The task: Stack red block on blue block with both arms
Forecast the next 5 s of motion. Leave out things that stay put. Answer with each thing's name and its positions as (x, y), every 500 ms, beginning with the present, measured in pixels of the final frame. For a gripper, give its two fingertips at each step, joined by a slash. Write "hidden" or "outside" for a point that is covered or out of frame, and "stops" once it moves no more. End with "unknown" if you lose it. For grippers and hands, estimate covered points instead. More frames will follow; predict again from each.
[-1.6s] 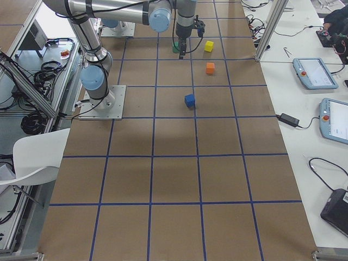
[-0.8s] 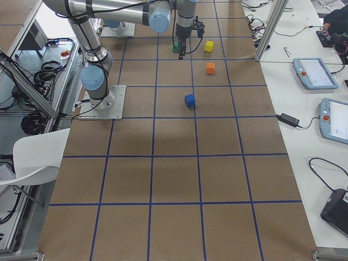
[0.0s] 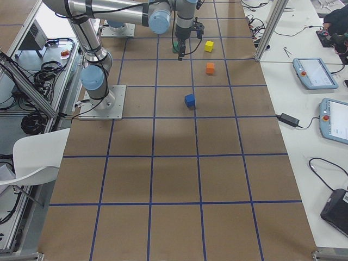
red block: hidden hidden hidden hidden (195, 40) hidden hidden hidden hidden (191, 57) (191, 57)
robot's left gripper: (184, 17)/(183, 24) (182, 23)/(181, 30) (186, 23)/(186, 27) (197, 27)/(197, 31) (195, 46)/(195, 51) (192, 53)/(192, 58) (197, 40)/(197, 47) (198, 5)/(196, 12) outside outside outside
robot's right gripper: (179, 49)/(180, 60) (179, 49)/(180, 60) (179, 50)/(179, 61) (179, 50)/(180, 61) (180, 49)/(180, 60) (182, 51)/(182, 61) (185, 54)/(186, 64) (192, 54)/(193, 65) (192, 48)/(193, 58) (192, 46)/(193, 55) (191, 49)/(192, 58)

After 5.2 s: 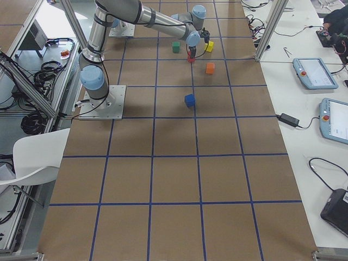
red block: (191, 57) (193, 55) (194, 54) (194, 64) (194, 73) (194, 83) (192, 89) (190, 93) (189, 95) stops
robot's right gripper: (190, 49)/(191, 58) (189, 52)/(190, 59) (192, 49)/(193, 55) (195, 51)/(196, 57) (193, 65)/(195, 72) (191, 79)/(194, 86) (189, 87)/(192, 94) (187, 89)/(191, 96) (186, 90)/(189, 97) stops

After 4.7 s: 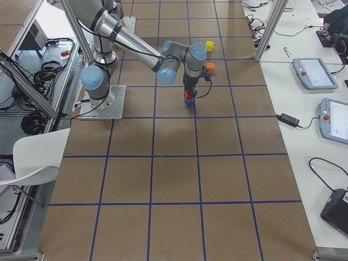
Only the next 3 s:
robot's right gripper: (186, 92)/(189, 99) (186, 92)/(189, 99) (186, 92)/(190, 99) (188, 88)/(193, 99) (191, 73)/(195, 85) (185, 49)/(187, 61) (180, 38)/(180, 49)

